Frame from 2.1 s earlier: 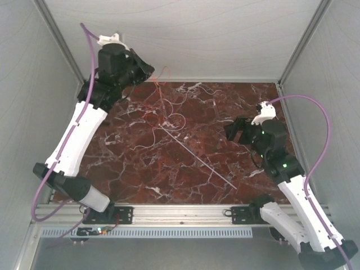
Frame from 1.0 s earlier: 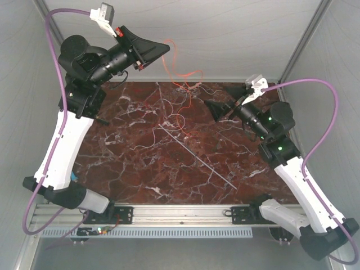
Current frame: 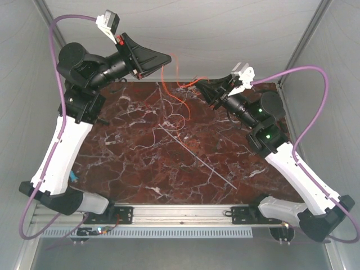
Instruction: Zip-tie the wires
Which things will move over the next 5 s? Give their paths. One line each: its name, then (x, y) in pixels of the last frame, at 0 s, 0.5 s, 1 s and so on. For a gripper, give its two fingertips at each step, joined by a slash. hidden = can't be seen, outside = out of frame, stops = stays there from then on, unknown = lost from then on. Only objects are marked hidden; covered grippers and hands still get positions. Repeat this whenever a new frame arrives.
orange wire: (181, 96) (204, 115) (221, 104) (230, 105) (232, 105) (234, 102) (225, 111) (210, 129) (199, 143) (195, 150) (192, 153)
robot's left gripper: (171, 57)/(171, 56) (156, 96)/(167, 91) (156, 130)/(167, 138) (183, 148)/(187, 166) (201, 159)/(202, 175) (215, 168)/(215, 168) (202, 163)/(202, 163) (177, 168)/(177, 168) (157, 184)/(157, 184) (149, 185)/(149, 185) (152, 190)/(152, 190)
robot's right gripper: (195, 81)/(195, 81) (217, 62)/(217, 62) (225, 32)/(225, 32) (233, 17)/(233, 17) (237, 14)/(237, 14) (238, 10)/(238, 10) (248, 20)/(248, 20) (252, 79)/(252, 79) (247, 100)/(247, 100) (243, 110)/(243, 110) (242, 113)/(243, 114)

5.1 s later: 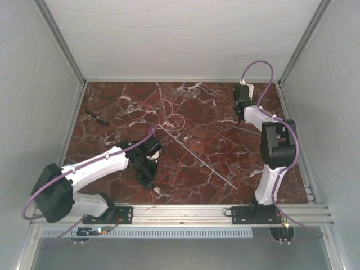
orange wire: (192, 153) (188, 151) (186, 152) stops
robot's left gripper: (151, 190)/(153, 190) (148, 178)/(166, 181) (143, 156)/(164, 159) (135, 131)/(155, 128) (148, 133)/(160, 130) (149, 134)/(161, 130) (156, 133)/(156, 133) (156, 133)/(156, 133) (156, 134)/(156, 134) (156, 131)/(156, 131) (156, 129)/(156, 129)
robot's right gripper: (240, 114)/(243, 114) (233, 108)/(250, 111) (238, 100)/(256, 105) (233, 93)/(252, 99) (227, 113)/(245, 120) (227, 115)/(245, 123) (226, 116)/(244, 124) (210, 111)/(227, 114) (172, 99)/(187, 101) (160, 92)/(172, 94) (161, 100)/(169, 101)

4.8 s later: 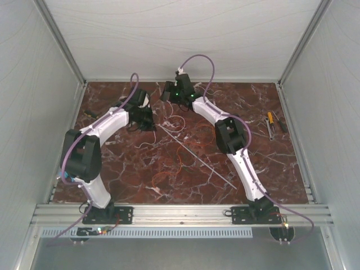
white wire: (175, 116) (175, 116) (173, 114) (166, 93) (154, 89) (185, 76) (201, 67) (216, 58) (231, 55) (251, 62) (244, 60)
robot's left gripper: (156, 130)/(156, 130) (156, 129)/(156, 129) (154, 122)/(154, 122) (147, 97)/(147, 97) (114, 106)/(124, 100) (125, 97)/(143, 88) (151, 87)/(166, 84) (172, 91)/(186, 93) (185, 103)/(197, 108) (196, 113)/(206, 119) (216, 119)/(224, 125)
robot's right gripper: (161, 98)/(170, 99) (163, 102)/(164, 102) (168, 96)/(168, 96) (178, 55)/(178, 55) (188, 37)/(188, 37) (182, 21)/(182, 21) outside outside outside outside outside

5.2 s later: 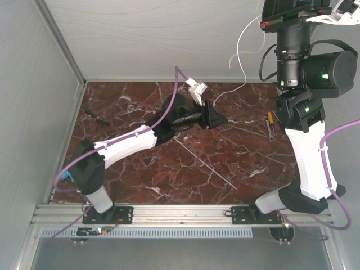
white wire: (241, 59) (244, 75) (223, 99) (213, 129) (204, 133) (195, 138) (187, 149) (183, 152) (180, 157) (179, 160) (181, 161)
robot's left gripper: (225, 117)/(228, 118) (222, 118)/(222, 118) (189, 125)/(189, 125) (174, 146)/(174, 146) (189, 142)/(189, 142) (176, 152)/(176, 152) (165, 166)/(165, 166) (160, 169)/(160, 169) (156, 176)/(156, 176) (152, 184)/(152, 184) (148, 186)/(155, 185)
robot's right gripper: outside outside (257, 34)/(257, 34) (261, 79)/(261, 79) (255, 85)/(255, 85) (220, 105)/(220, 105) (214, 117)/(214, 117) (209, 121)/(209, 121) (208, 124)/(208, 124) (206, 128)/(210, 127) (204, 124)/(215, 124)

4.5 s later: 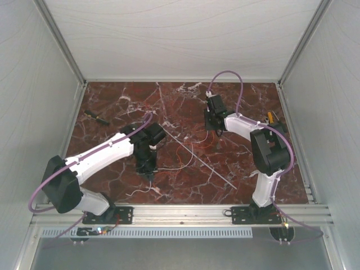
robot's left gripper: (152, 183)/(152, 183) (148, 186)/(154, 185) (139, 179)/(161, 178) (124, 131)/(147, 126) (108, 102)/(131, 95) (134, 103)/(150, 94) (152, 103)/(164, 98) (159, 112)/(168, 108) (142, 108)/(150, 104) (138, 108)/(144, 105) (139, 116)/(142, 113)
robot's right gripper: (206, 127)/(209, 127) (205, 125)/(214, 124) (205, 119)/(220, 118) (212, 98)/(231, 98) (215, 95)/(235, 97) (215, 110)/(234, 111) (214, 119)/(232, 119) (215, 124)/(233, 125) (217, 127)/(236, 128) stops

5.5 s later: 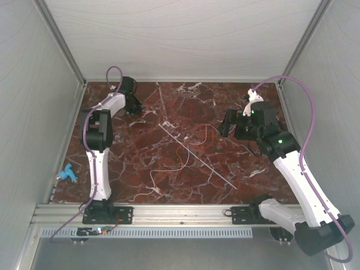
red wire: (141, 100) (140, 97) (140, 95) (141, 92) (147, 95) (153, 91) (158, 103) (162, 103) stops
robot's left gripper: (141, 113)/(141, 113) (137, 117)/(137, 117) (131, 92)/(131, 92) (131, 83)/(131, 83) (133, 78)/(133, 78) (138, 71)/(138, 71) (143, 76)/(143, 76) (147, 78)/(147, 78) (150, 82)/(150, 82) stops
robot's right gripper: (219, 128)/(238, 129) (217, 128)/(236, 128) (208, 121)/(226, 117) (193, 114)/(207, 111) (179, 115)/(192, 118) (169, 113)/(180, 119) (163, 111)/(174, 118) (161, 132)/(169, 136) (162, 136)/(167, 138) (166, 144)/(167, 145) (165, 139)/(165, 139)

